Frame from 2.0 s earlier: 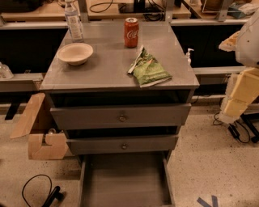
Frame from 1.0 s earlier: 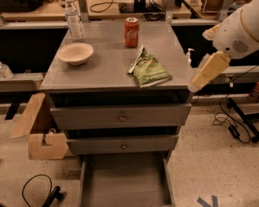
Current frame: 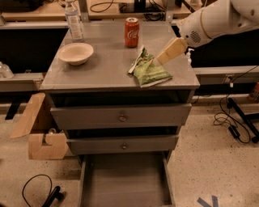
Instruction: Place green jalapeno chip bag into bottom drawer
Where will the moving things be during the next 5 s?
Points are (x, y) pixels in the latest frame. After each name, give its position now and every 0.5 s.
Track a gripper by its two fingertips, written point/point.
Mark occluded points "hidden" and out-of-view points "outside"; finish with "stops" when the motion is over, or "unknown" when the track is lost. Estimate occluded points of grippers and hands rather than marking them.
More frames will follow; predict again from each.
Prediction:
green jalapeno chip bag: (149, 69) (149, 69) (149, 69) (149, 69) (149, 68) (148, 68) (148, 66) (160, 67) (170, 71) (173, 81) (162, 99)
robot gripper: (155, 63)/(176, 23) (147, 66)/(168, 28) (142, 69)/(162, 34) (137, 73)/(157, 41) (134, 74)/(152, 51) (135, 72)/(143, 61) (137, 65)/(140, 60) (148, 66)/(151, 61) (157, 68)/(160, 62) (160, 77)/(163, 69) (150, 94)/(154, 86)

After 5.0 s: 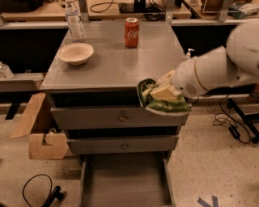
green jalapeno chip bag: (162, 99) (158, 136) (153, 154) (148, 161) (143, 169) (136, 170) (130, 170) (125, 183) (121, 189) stops
robot gripper: (150, 94)/(154, 86) (149, 132)/(153, 124) (145, 150)/(150, 142) (140, 157)/(145, 150) (136, 165)/(140, 158) (130, 166)/(134, 160) (125, 167)/(129, 161) (120, 179)/(124, 174) (117, 185)/(121, 181) stops

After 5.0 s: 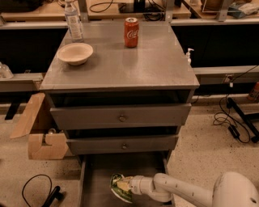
green jalapeno chip bag: (121, 188) (120, 186) (119, 181) stops
robot gripper: (117, 184)/(121, 180) (115, 186)/(122, 178) (110, 192)/(127, 175) (115, 197)/(131, 176) (119, 201)/(135, 176) (127, 204)/(141, 175) (141, 205)/(153, 168) (144, 198)/(156, 162) (149, 185)/(163, 146) (155, 169)/(173, 125) (161, 153)/(182, 105)

